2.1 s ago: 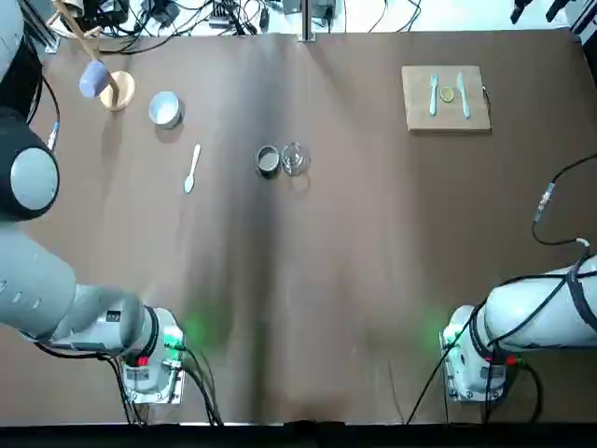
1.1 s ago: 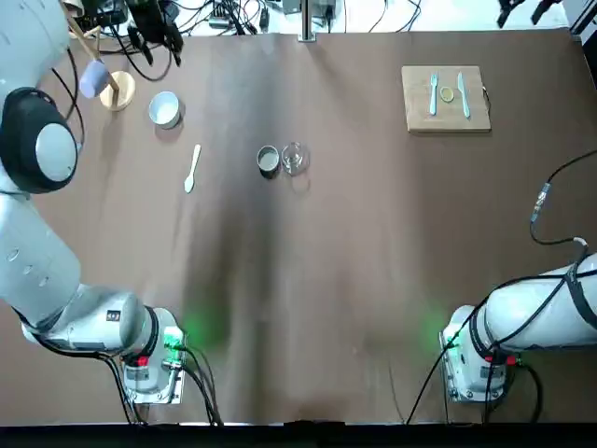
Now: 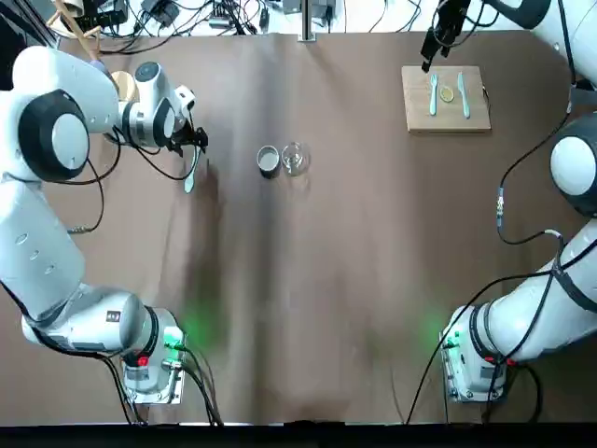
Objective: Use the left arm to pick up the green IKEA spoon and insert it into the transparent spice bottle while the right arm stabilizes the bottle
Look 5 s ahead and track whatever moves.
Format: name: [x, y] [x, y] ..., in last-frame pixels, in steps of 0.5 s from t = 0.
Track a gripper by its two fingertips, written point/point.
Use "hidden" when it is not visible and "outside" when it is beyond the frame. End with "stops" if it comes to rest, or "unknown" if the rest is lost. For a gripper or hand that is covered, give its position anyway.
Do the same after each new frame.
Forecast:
light green plastic spoon: [192, 170] [192, 166] [192, 162] [193, 155] [197, 136] [201, 117] [214, 108] [227, 100] [246, 110] [265, 120] [279, 127]
left gripper: [182, 154]/[204, 152] [185, 151]/[201, 149] [188, 148]/[198, 147] [192, 142]/[197, 141] [198, 124]/[203, 123] [205, 107]/[210, 105] [220, 99]/[224, 96] [234, 92]/[238, 89] [249, 102]/[253, 98] [265, 112]/[268, 107] [278, 122]/[281, 116]
right gripper: [424, 71]/[444, 56] [401, 83]/[415, 81] [378, 95]/[387, 107] [355, 107]/[360, 130] [337, 122]/[341, 146] [319, 136]/[322, 162] [311, 141]/[315, 168] [304, 147]/[309, 174] [301, 146]/[305, 174] [298, 146]/[301, 174] [296, 148]/[297, 176]

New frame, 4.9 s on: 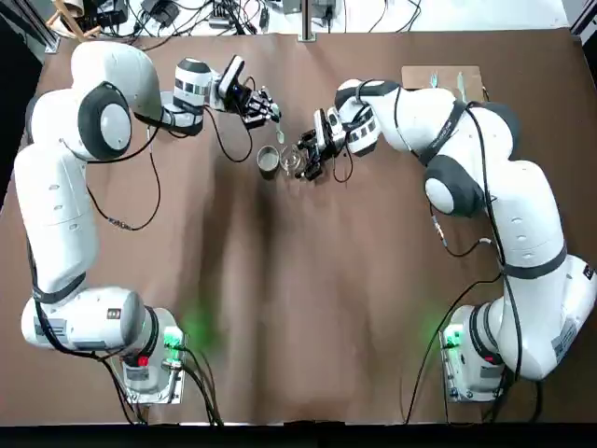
light green plastic spoon: [278, 125] [284, 138] [286, 149] [286, 153] [285, 155] stops
left gripper: [277, 120]/[280, 115] [282, 132]/[285, 126] [284, 143]/[288, 138] [281, 147]/[290, 135] [277, 150]/[292, 131] [269, 126]/[283, 106] [244, 97]/[254, 90] [226, 85]/[232, 81] [194, 66]/[209, 68] [158, 45]/[185, 48] [142, 31]/[171, 32]
right gripper: [296, 147]/[298, 175] [295, 150]/[297, 177] [293, 151]/[296, 177] [293, 152]/[296, 178] [293, 152]/[296, 178] [293, 152]/[296, 178] [299, 144]/[302, 172] [322, 131]/[328, 156] [351, 115]/[359, 134] [384, 89]/[388, 99] [408, 69]/[405, 76]

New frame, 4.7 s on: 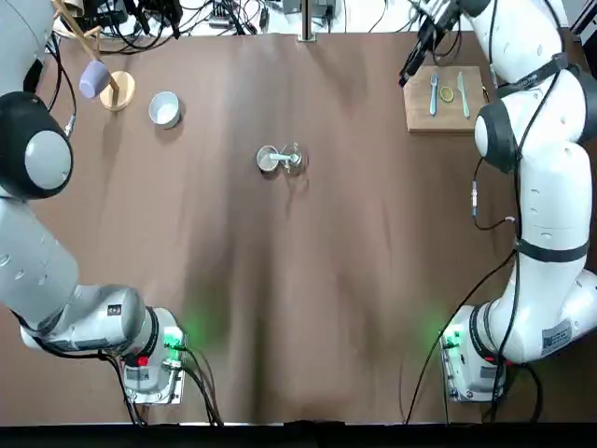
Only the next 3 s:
left gripper: [148, 35]/[177, 37] [136, 28]/[166, 27] [118, 27]/[147, 26] [97, 28]/[125, 25] [91, 29]/[119, 26] stops
right gripper: [401, 79]/[401, 86] [413, 60]/[408, 67] [411, 50]/[418, 51] [414, 37]/[434, 36] [462, 20]/[491, 20] [510, 4]/[546, 6] [518, 3]/[554, 6]

